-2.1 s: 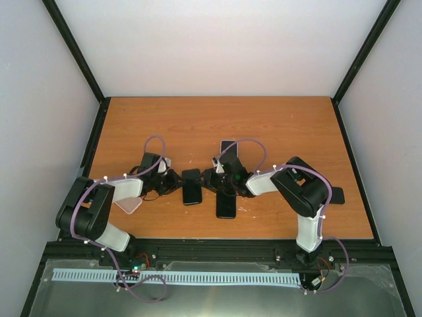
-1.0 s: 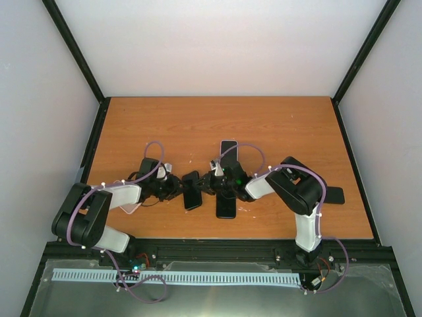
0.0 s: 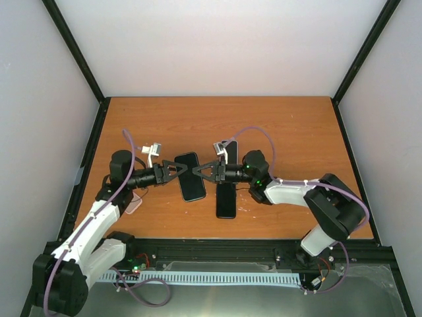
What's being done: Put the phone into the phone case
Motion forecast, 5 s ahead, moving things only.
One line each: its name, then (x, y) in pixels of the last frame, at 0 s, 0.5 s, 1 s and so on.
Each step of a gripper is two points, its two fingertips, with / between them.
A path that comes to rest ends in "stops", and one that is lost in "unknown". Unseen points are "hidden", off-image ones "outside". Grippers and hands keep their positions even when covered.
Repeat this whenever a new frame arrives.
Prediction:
phone in black case: (190, 177) (192, 177) (194, 180) (194, 181) (193, 177) (191, 168) (190, 164) (189, 163) (190, 164) (188, 167) (194, 157)
robot's left gripper: (181, 171)/(186, 167) (182, 165)/(182, 164) (182, 166)/(182, 165) (182, 167)/(182, 166) (181, 166)/(182, 165) (183, 175)/(184, 173) (184, 173)/(184, 173) (183, 171)/(184, 170) (184, 172)/(185, 171) (182, 180)/(183, 179) (189, 157)/(190, 156)
robot's right gripper: (193, 171)/(193, 171) (195, 171)/(195, 171) (197, 173)/(197, 174) (198, 174)/(198, 175) (198, 173)/(198, 174) (194, 159)/(194, 160) (194, 158)/(194, 159) (190, 164)/(193, 168) (193, 172)/(197, 175) (209, 168)/(224, 174) (223, 171)/(242, 177)

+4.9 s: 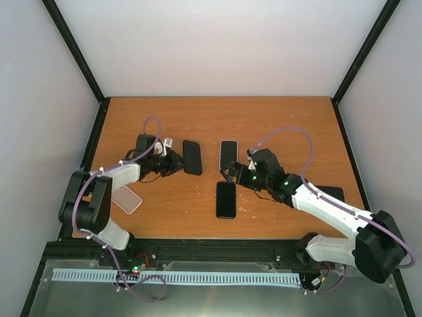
pink phone case: (125, 197) (125, 197) (125, 197) (125, 197) (125, 197) (125, 197) (125, 196) (141, 191) (168, 189) (190, 193) (192, 195)
robot's left gripper: (187, 164)/(188, 162) (192, 158)/(194, 157) (182, 164)/(194, 155) (158, 165)/(171, 155) (134, 191)/(144, 177) (131, 202)/(140, 188) (135, 197)/(138, 193) (150, 189)/(150, 189) (179, 193)/(179, 193) (200, 200)/(200, 200) (200, 202)/(201, 201)
robot's right gripper: (222, 170)/(240, 177) (224, 170)/(243, 176) (226, 171)/(245, 178) (226, 172)/(245, 178) (227, 172)/(246, 179) (227, 173)/(246, 180) (228, 174)/(247, 181) (248, 160)/(267, 172) (306, 167)/(320, 188) (321, 177)/(330, 200) (321, 182)/(329, 205)

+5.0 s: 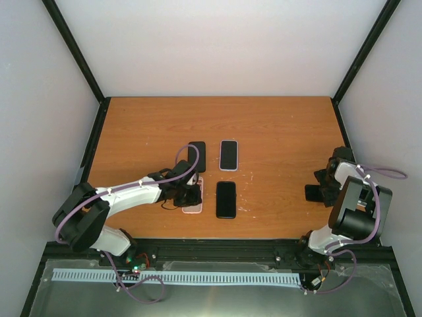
black phone: (324, 194) (324, 194) (324, 194) (310, 188) (288, 181) (279, 181) (282, 181) (284, 181) (285, 182) (283, 182) (265, 181)
robot's left gripper: (200, 202)/(201, 201) (198, 201)/(206, 199) (182, 195)/(191, 191) (184, 197)/(193, 194) (190, 197)/(200, 193) (178, 183)/(186, 177) (175, 187)/(186, 179) stops
robot's right gripper: (321, 182)/(329, 205) (321, 185)/(328, 204) (322, 187)/(328, 204) (309, 182)/(319, 197) (278, 179)/(291, 190) (255, 181)/(270, 189) (277, 173)/(293, 191) (278, 172)/(290, 191) (279, 174)/(290, 190) (279, 177)/(291, 190) (257, 173)/(272, 183)

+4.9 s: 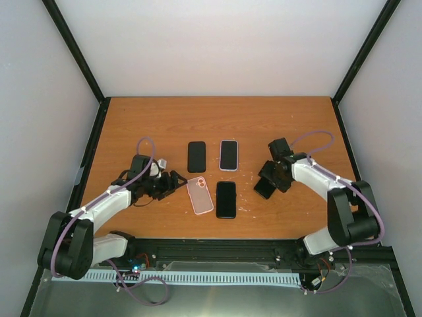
black phone: (271, 181) (228, 180) (198, 185) (195, 189) (198, 191) (199, 192) stops
robot's left gripper: (174, 189)/(186, 181) (168, 187)/(178, 177) (166, 187)/(175, 177) (167, 189)/(175, 180) (169, 188)/(176, 180) (173, 188)/(179, 181) (176, 190)/(183, 183) (178, 190)/(184, 183) (184, 193)/(188, 188) (187, 192)/(189, 190) (189, 192)/(190, 191)
robot's right gripper: (263, 176)/(277, 186) (219, 179)/(234, 181) (190, 187)/(203, 184) (188, 192)/(200, 188) (191, 192)/(204, 190) (193, 192)/(206, 192) (191, 193)/(207, 194) (194, 195)/(207, 195) (203, 189)/(212, 189) (202, 192)/(209, 192) (201, 191)/(207, 192)

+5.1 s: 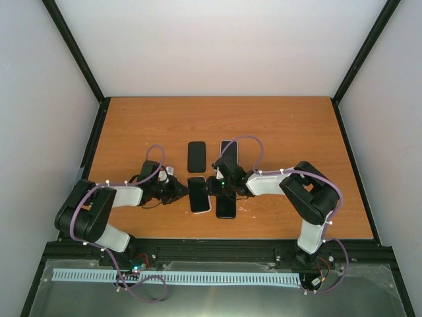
pink phone case: (199, 195) (197, 196) (196, 196) (196, 197) (195, 197) (194, 196) (194, 197) (194, 193) (196, 187) (196, 192) (198, 191)
black phone: (198, 195) (195, 196) (196, 196) (195, 196) (195, 196) (193, 196) (194, 197) (193, 193) (195, 187) (196, 192) (198, 191)
robot's left gripper: (189, 192)/(190, 191) (185, 193)/(190, 189) (185, 194)/(189, 190) (187, 199)/(187, 199) (186, 200)/(188, 199) (185, 201)/(187, 199) (186, 202)/(189, 200) (185, 197)/(193, 189) (184, 180)/(188, 178) stops
robot's right gripper: (201, 191)/(207, 192) (199, 192)/(205, 193) (199, 194)/(206, 195) (198, 195)/(204, 196) (198, 194)/(203, 196) (195, 191)/(200, 194) (194, 198)/(197, 200) (195, 197)/(196, 197) (199, 189)/(200, 188) (201, 194)/(201, 194) (202, 195)/(202, 195)

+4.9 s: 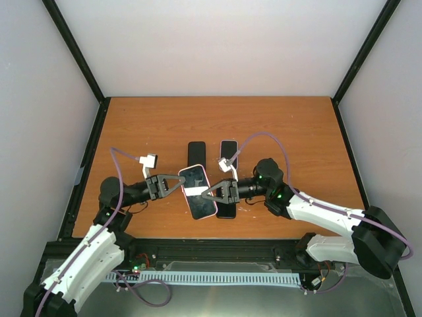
pink phone case: (198, 192) (198, 191) (199, 180) (199, 168) (199, 164) (198, 170) (200, 172) (199, 178) (199, 186) (198, 193) (198, 194)
black phone: (198, 192) (198, 191) (199, 180) (199, 168) (199, 164) (198, 170) (200, 172) (199, 178) (199, 186) (198, 193) (198, 194)
robot's left gripper: (185, 178)/(185, 178) (186, 174)/(186, 174) (186, 171)/(187, 170) (188, 182)/(189, 182) (189, 181)/(189, 181) (189, 178)/(190, 177) (190, 178)/(190, 177) (190, 183)/(191, 182) (190, 194)/(191, 193) (186, 198)/(192, 193) (177, 179)/(192, 168)
robot's right gripper: (202, 195)/(202, 195) (202, 194)/(202, 194) (203, 186)/(203, 186) (202, 169)/(203, 169) (202, 168)/(203, 169) (201, 173)/(202, 173) (201, 175)/(203, 176) (211, 174)/(222, 180) (227, 171)/(240, 175) (229, 171)/(245, 175) (238, 161)/(259, 165)

